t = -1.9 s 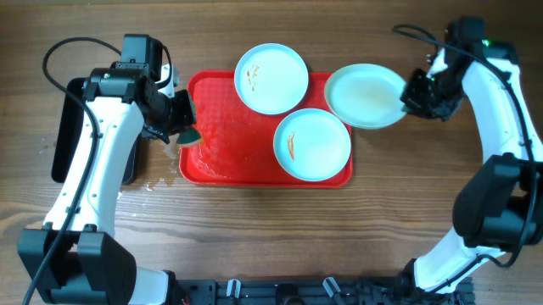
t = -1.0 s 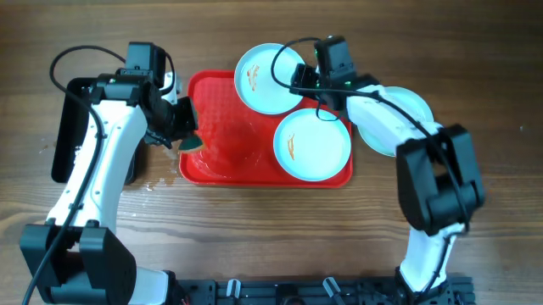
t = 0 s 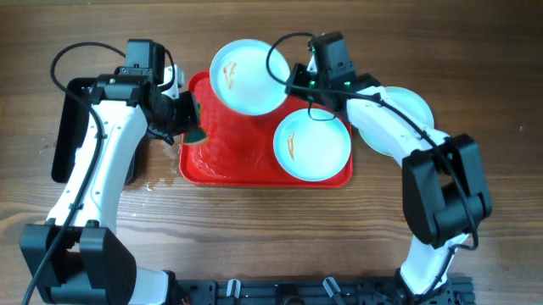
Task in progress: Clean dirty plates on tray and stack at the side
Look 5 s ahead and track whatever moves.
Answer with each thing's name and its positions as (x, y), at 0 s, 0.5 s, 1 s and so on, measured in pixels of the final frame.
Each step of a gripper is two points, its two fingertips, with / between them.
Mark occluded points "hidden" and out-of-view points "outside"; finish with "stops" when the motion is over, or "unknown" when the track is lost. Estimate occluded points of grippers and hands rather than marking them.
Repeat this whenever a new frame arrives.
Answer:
light blue plate: (249, 77) (239, 117) (232, 140) (231, 140) (229, 141) stops
green and orange sponge: (193, 130) (198, 141) (204, 147) (214, 145) (209, 144) (231, 130) (210, 143) (213, 150) (226, 153) (227, 121) (243, 139)
robot's left gripper: (194, 123)/(194, 123) (194, 131)/(194, 131) (214, 138)/(214, 138) (237, 137)/(237, 137) (196, 145)/(196, 145) (237, 119)/(237, 119) (201, 144)/(201, 144) (236, 122)/(236, 122) (224, 150)/(225, 150) (223, 120)/(223, 120) (244, 138)/(244, 138)
robot's right gripper: (286, 84)/(287, 84) (268, 152)/(268, 152) (269, 141)/(269, 141) (269, 142)/(270, 142) stops

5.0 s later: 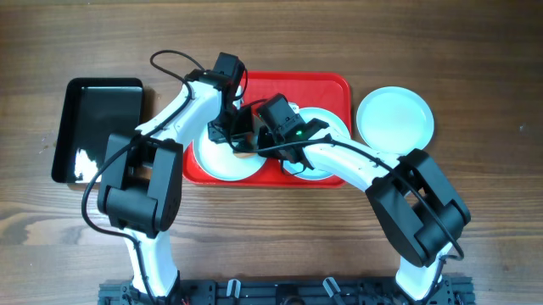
light blue plate: (229, 145) (229, 144) (229, 143) (229, 143) (226, 145) (225, 145) (231, 129) (241, 102) (251, 76) (252, 68) (265, 85)
green and orange sponge: (243, 139) (215, 131) (187, 124) (180, 125) (205, 134) (219, 147) (212, 150) (196, 146) (180, 142) stops
robot's left gripper: (244, 138)/(244, 138) (205, 150)/(205, 150) (179, 117)/(179, 117) (176, 118)/(176, 118) (188, 119)/(188, 119) (239, 148)/(239, 148) (188, 146)/(188, 146) (170, 130)/(170, 130) stops
robot's right gripper: (269, 146)/(269, 146) (269, 146)/(269, 146) (269, 144)/(269, 144) (267, 148)/(273, 148) (261, 151)/(262, 151) (262, 151)/(262, 151) (258, 151)/(258, 152) (274, 93)/(275, 93) (274, 68)/(274, 68) (280, 62)/(280, 61) (283, 85)/(284, 85)

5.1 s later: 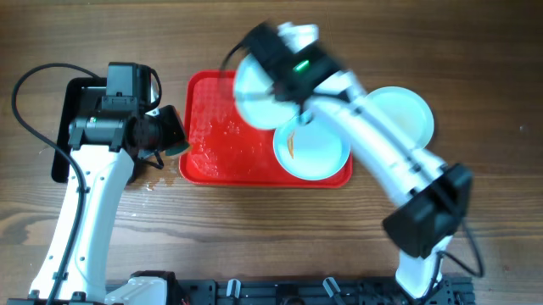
light blue plate: (268, 90) (401, 91) (395, 118) stops
light blue plate: (312, 144) (312, 144) (312, 144) (312, 144) (312, 144) (310, 144) (304, 143) (285, 141) (248, 136) (256, 126) (264, 123)
green and orange sponge: (176, 141) (177, 142) (177, 142) (177, 141) (177, 141) (177, 141) (177, 141) (178, 140) (189, 136) (234, 121) (254, 122)
robot's left gripper: (171, 133)/(172, 133) (173, 133)/(173, 133) (173, 134)/(174, 134) (173, 133)/(174, 133) (173, 133)/(174, 133) (173, 133)/(174, 133) (174, 133)/(174, 133) (174, 132)/(174, 132) (180, 127)/(180, 127) (238, 115)/(238, 115) (268, 115)/(268, 115)
robot's right gripper: (307, 80)/(307, 80) (440, 109)/(440, 109) (414, 123)/(429, 135) (345, 124)/(359, 127) (347, 146)/(351, 147) (346, 146)/(351, 146) (343, 148)/(347, 149) (319, 144)/(324, 145) (281, 143)/(283, 143) (289, 134)/(290, 134) (302, 133)/(302, 133)

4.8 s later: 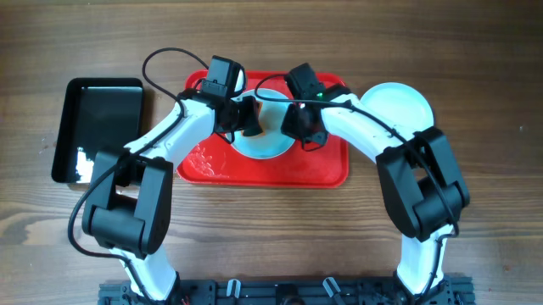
light blue plate: (262, 124) (267, 121) (264, 122) (259, 123) (260, 123) (259, 123) (259, 124) (260, 124) (260, 125) (279, 106) (302, 82)
green and orange sponge: (252, 119) (258, 125) (262, 114) (248, 112) (253, 117) (248, 120) (246, 121) (252, 119) (195, 85) (194, 96) (207, 119)
robot's left gripper: (254, 117)/(254, 117) (256, 123)/(256, 123) (254, 91)/(254, 91) (251, 108)/(251, 108) (233, 99)/(233, 99) (244, 131)/(244, 131) (205, 83)/(205, 83) (258, 123)/(258, 123) (192, 93)/(192, 93) (216, 115)/(216, 115) (216, 126)/(216, 126)
robot's right gripper: (297, 134)/(297, 134) (302, 133)/(302, 133) (300, 134)/(300, 134) (299, 134)/(300, 134) (297, 135)/(297, 135) (297, 135)/(298, 135) (297, 136)/(297, 136) (297, 136)/(297, 136) (297, 138)/(297, 138) (323, 133)/(323, 133) (343, 85)/(343, 85)

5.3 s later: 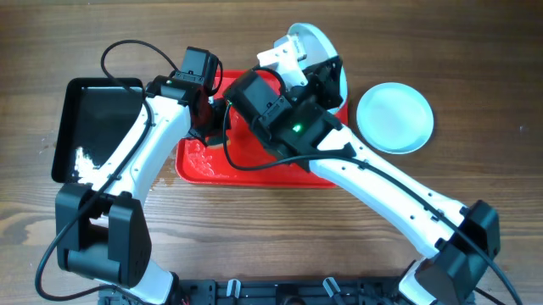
light blue plate: (316, 68) (347, 74) (379, 80) (397, 96) (394, 115) stops
green and orange sponge: (216, 133) (216, 133) (217, 133) (218, 132) (196, 109) (143, 97) (112, 129) stops
robot's left gripper: (216, 126)/(216, 126) (216, 126)/(216, 126) (216, 126)/(216, 126) (216, 126)/(216, 126) (217, 123)/(217, 123) (91, 98)/(91, 98) (80, 134)/(108, 106) (118, 135)/(133, 94) stops
robot's right gripper: (338, 58)/(338, 58) (319, 70)/(319, 70) (354, 99)/(354, 99) (441, 126)/(442, 126) (400, 111)/(419, 128) (289, 135)/(322, 141) (269, 148)/(306, 151) (340, 184)/(386, 185) (372, 143)/(413, 142) (384, 157)/(428, 150) (384, 158)/(432, 151)

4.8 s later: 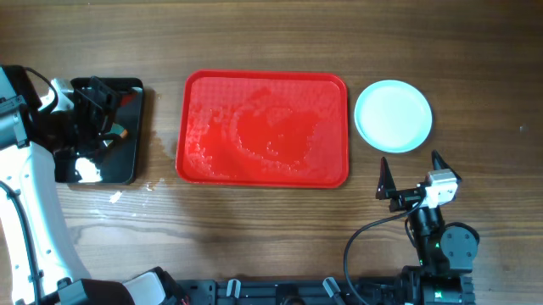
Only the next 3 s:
robot's left gripper: (119, 135)/(133, 94) (114, 146)/(131, 106) (162, 167)/(193, 155) (154, 165)/(195, 166) (140, 162)/(186, 164) stops

